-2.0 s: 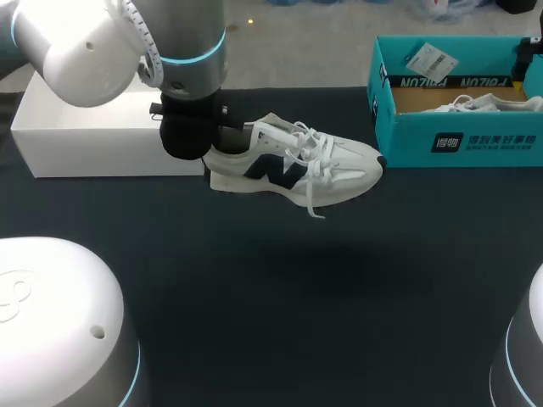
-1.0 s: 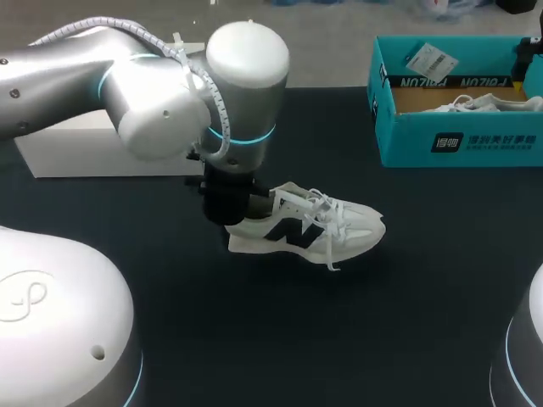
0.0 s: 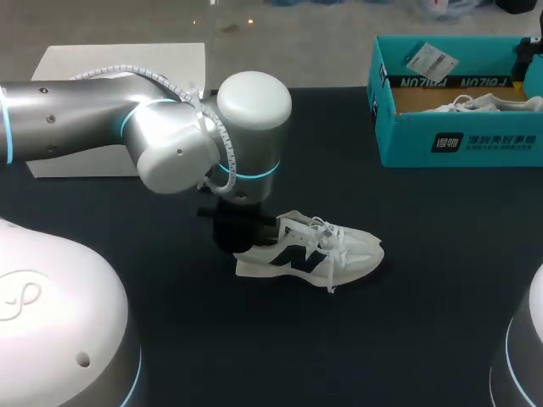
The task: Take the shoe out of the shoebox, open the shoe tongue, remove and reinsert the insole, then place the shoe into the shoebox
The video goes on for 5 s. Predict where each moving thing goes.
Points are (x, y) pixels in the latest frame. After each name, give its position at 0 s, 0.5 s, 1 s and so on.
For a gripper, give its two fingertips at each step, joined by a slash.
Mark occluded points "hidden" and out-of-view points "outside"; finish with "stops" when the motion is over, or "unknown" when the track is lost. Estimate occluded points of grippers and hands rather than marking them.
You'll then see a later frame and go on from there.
robot's left gripper: (241, 246)/(225, 244) (264, 228)/(221, 234) (259, 205)/(216, 221) (251, 205)/(208, 223) (246, 191)/(214, 224) (232, 181)/(216, 225) (211, 178)/(210, 222) (206, 183)/(201, 223) (207, 199)/(201, 236) (213, 218)/(209, 253) (229, 223)/(225, 256)

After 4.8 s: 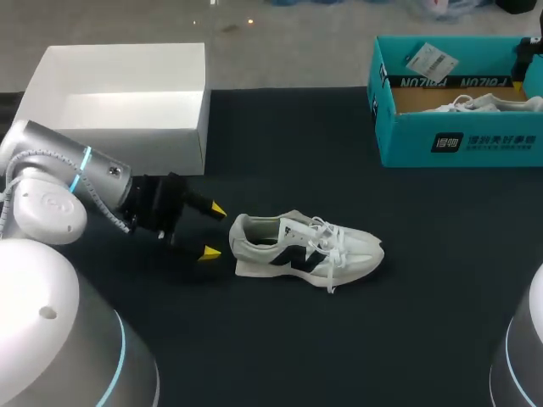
robot's left gripper: (223, 220)/(219, 254) (236, 225)/(232, 259) (247, 229)/(242, 263) (257, 231)/(250, 264) (264, 235)/(257, 268) (262, 234)/(257, 265) (257, 239)/(253, 270) stops
robot's right gripper: (519, 90)/outside (519, 90)/outside (519, 90)/outside (519, 90)/outside (519, 90)/outside (519, 90)/outside (519, 90)/outside (519, 90)/outside (517, 92)/outside (491, 125)/(539, 131) (441, 175)/(490, 178)

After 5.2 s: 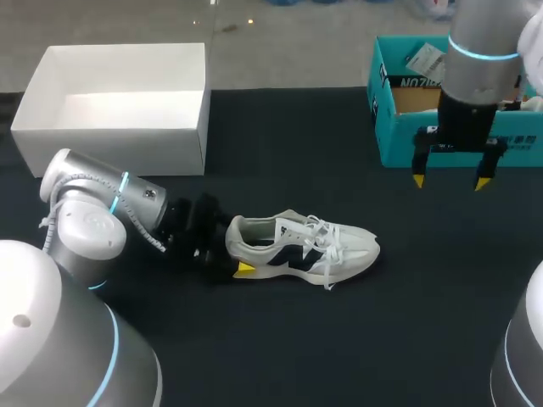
robot's right gripper: (421, 186)/(470, 188) (378, 202)/(426, 200) (375, 201)/(423, 199) (342, 214)/(391, 215) (307, 223)/(356, 225) (272, 236)/(321, 237) (256, 238)/(303, 239) (260, 230)/(305, 227) (281, 235)/(312, 229) (304, 225)/(311, 224) (338, 217)/(339, 217)

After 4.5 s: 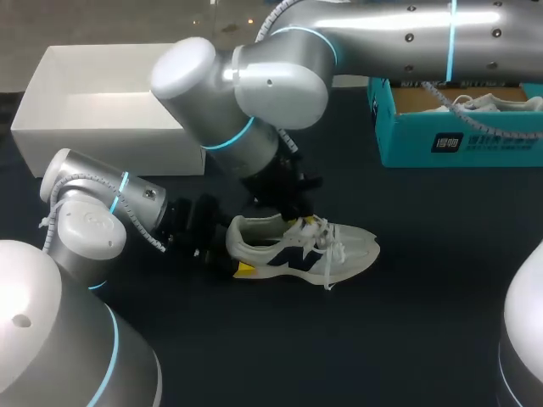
robot's right gripper: (304, 225)/(311, 224) (338, 217)/(339, 217) (370, 219)/(371, 219) (374, 236)/(389, 236) (365, 236)/(391, 237) (339, 224)/(384, 225) (311, 220)/(360, 214) (282, 241)/(326, 216) (275, 254)/(304, 213) (269, 226)/(279, 205) (282, 213)/(282, 213)

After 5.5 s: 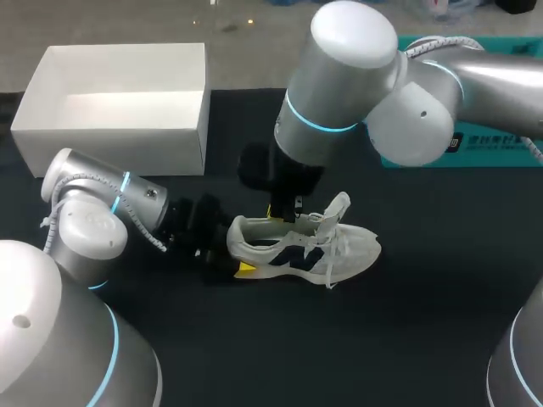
robot's right gripper: (273, 219)/(273, 219) (263, 216)/(263, 216) (281, 223)/(281, 223) (287, 232)/(287, 232) (291, 242)/(291, 242) (288, 239)/(288, 239) (292, 246)/(292, 233) (291, 254)/(291, 241) (293, 255)/(293, 238) (295, 255)/(296, 244) (295, 248)/(295, 248)

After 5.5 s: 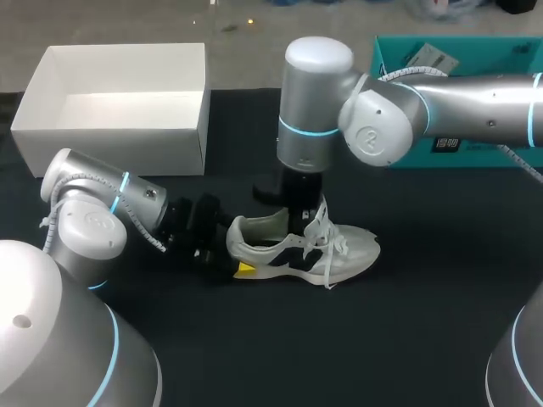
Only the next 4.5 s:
black insole with white logo: (305, 254) (305, 254) (305, 254) (304, 255) (304, 256) (304, 257) (303, 257) (302, 256) (301, 251) (300, 244)
robot's right gripper: (293, 244)/(293, 244) (294, 236)/(294, 236) (291, 249)/(291, 249) (286, 246)/(286, 243) (290, 257)/(291, 244) (293, 256)/(294, 248) (294, 254)/(295, 253) (292, 252)/(292, 251) (289, 242)/(289, 241) (291, 232)/(291, 232)

